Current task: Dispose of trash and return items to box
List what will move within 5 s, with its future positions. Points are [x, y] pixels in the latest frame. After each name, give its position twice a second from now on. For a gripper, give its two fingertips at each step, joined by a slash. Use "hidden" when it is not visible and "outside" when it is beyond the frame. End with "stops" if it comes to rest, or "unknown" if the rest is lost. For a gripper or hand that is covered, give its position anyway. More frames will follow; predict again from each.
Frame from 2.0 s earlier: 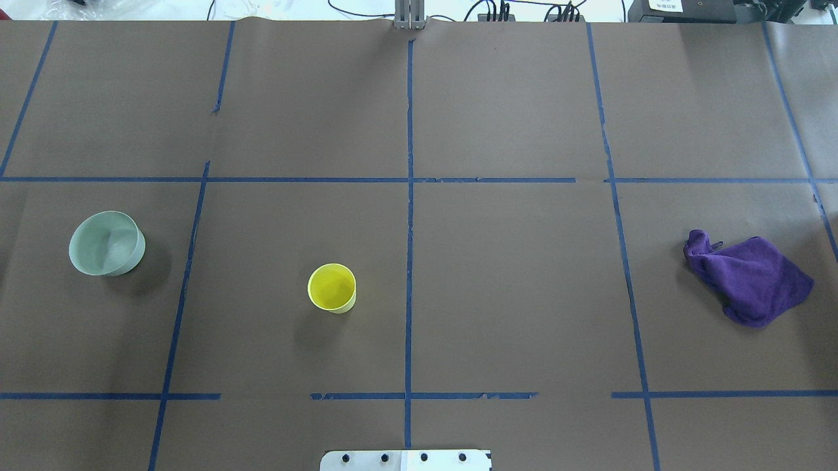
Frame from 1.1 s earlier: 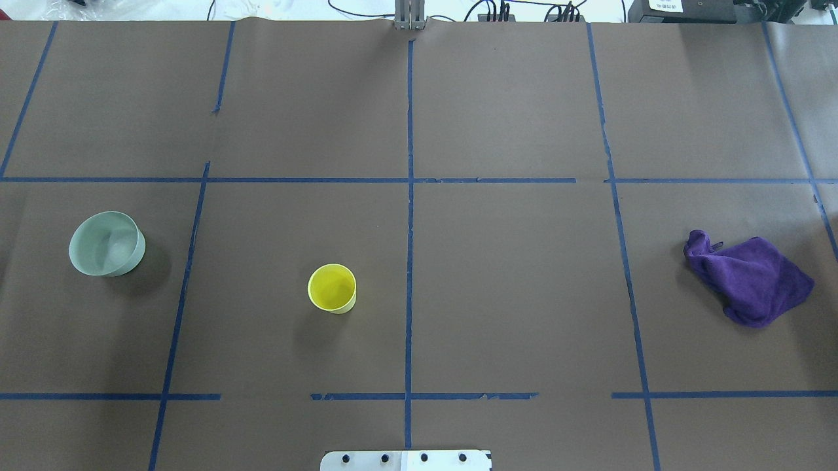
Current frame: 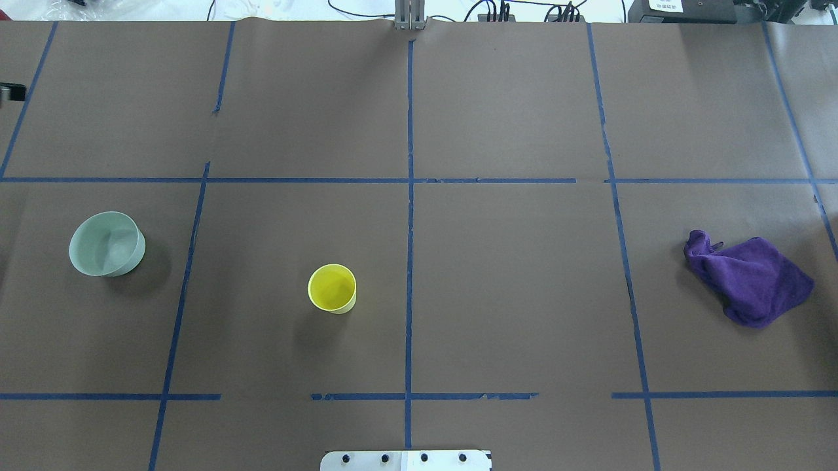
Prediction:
yellow cup: [333, 288] [333, 288] [333, 288] [333, 288] [333, 288] [333, 288] [333, 288] [325, 265] [257, 195] [97, 119] [3, 115]
robot's left gripper: outside/[12, 91] [131, 141]/[178, 147] [252, 239]/[299, 227] [301, 303]/[338, 292] [308, 314]/[340, 304] [299, 296]/[329, 286] [297, 294]/[326, 285] [311, 283]/[312, 282] [257, 200]/[258, 199] [56, 95]/[57, 95] outside

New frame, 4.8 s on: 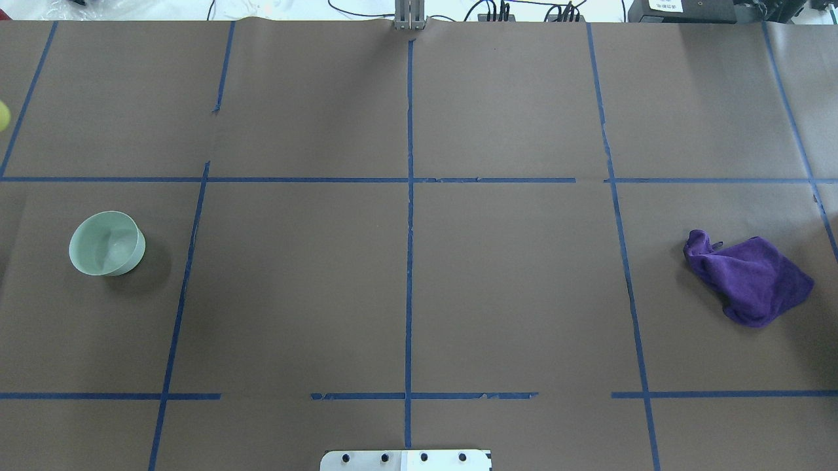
purple cloth: [749, 277] [749, 277] [749, 277] [749, 277] [749, 277] [749, 277] [749, 277] [749, 277] [750, 275] [756, 256] [762, 237]
robot's right gripper: outside outside outside outside outside outside [831, 152]/outside [739, 208]/[781, 191] [698, 270]/[743, 250] [717, 281]/[733, 273] [751, 245]/[752, 244]

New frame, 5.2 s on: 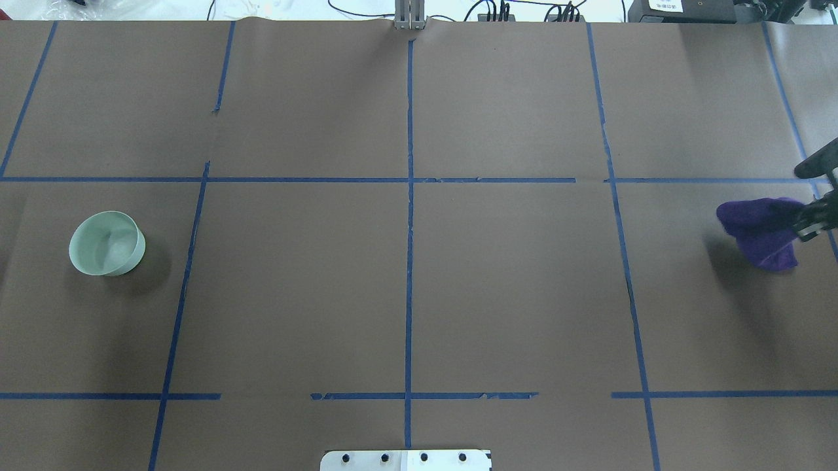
pale green bowl: [106, 243] [106, 243] [106, 243] [106, 243] [106, 243] [106, 243] [108, 246] [102, 249] [41, 233] hidden hidden
robot's left gripper: outside outside outside outside outside/[26, 202] [49, 242]/[74, 239] [72, 252]/[90, 249] [86, 255]/[87, 255] [3, 221]/[4, 221] outside outside
robot's right gripper: [790, 217]/[792, 216] outside outside outside outside outside stops

